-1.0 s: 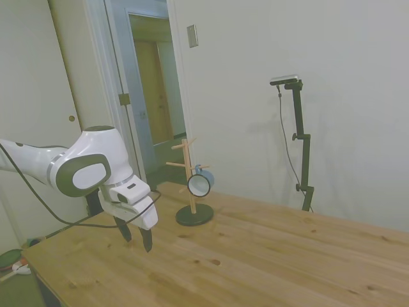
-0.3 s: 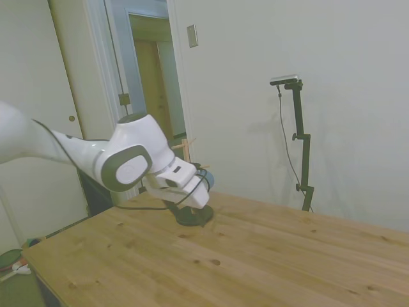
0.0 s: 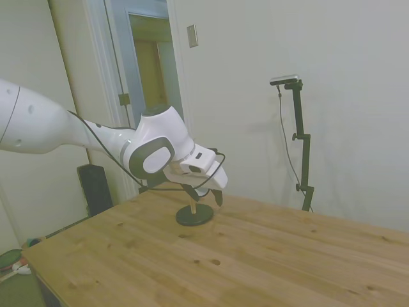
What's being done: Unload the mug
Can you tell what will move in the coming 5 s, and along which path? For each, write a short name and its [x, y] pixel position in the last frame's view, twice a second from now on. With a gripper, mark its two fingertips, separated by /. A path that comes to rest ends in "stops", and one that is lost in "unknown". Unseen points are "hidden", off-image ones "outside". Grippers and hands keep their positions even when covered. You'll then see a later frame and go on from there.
blue enamel mug: [201, 182] [201, 182] [201, 182] [201, 182] [201, 182] [201, 182] [200, 182] [199, 182] [199, 179] [200, 176] [201, 172]
gripper: [220, 204]/[199, 199] [225, 200]/[203, 198] [222, 192]/[202, 190] [219, 188]/[200, 188] [220, 186]/[201, 186] [217, 184]/[203, 185] [213, 185]/[207, 185] [211, 186]/[211, 186] [211, 182]/[211, 182] [210, 176]/[210, 176] [211, 171]/[211, 171]

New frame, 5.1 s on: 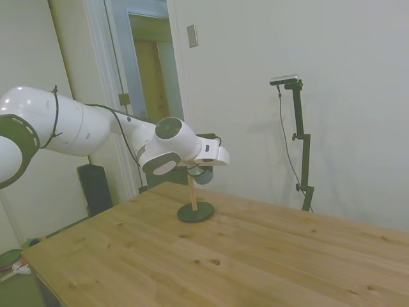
blue enamel mug: [201, 171] [205, 169] [221, 171] [217, 188] [209, 211] [214, 228] [220, 246] [222, 252] stops
gripper: [211, 171]/[211, 171] [217, 169]/[217, 169] [227, 171]/[227, 171] [242, 188]/[242, 188] [217, 222]/[217, 222] [227, 241]/[227, 241] [233, 255]/[233, 255] [236, 257]/[236, 257] [236, 256]/[236, 256] [238, 255]/[230, 251] [232, 231]/[215, 224]

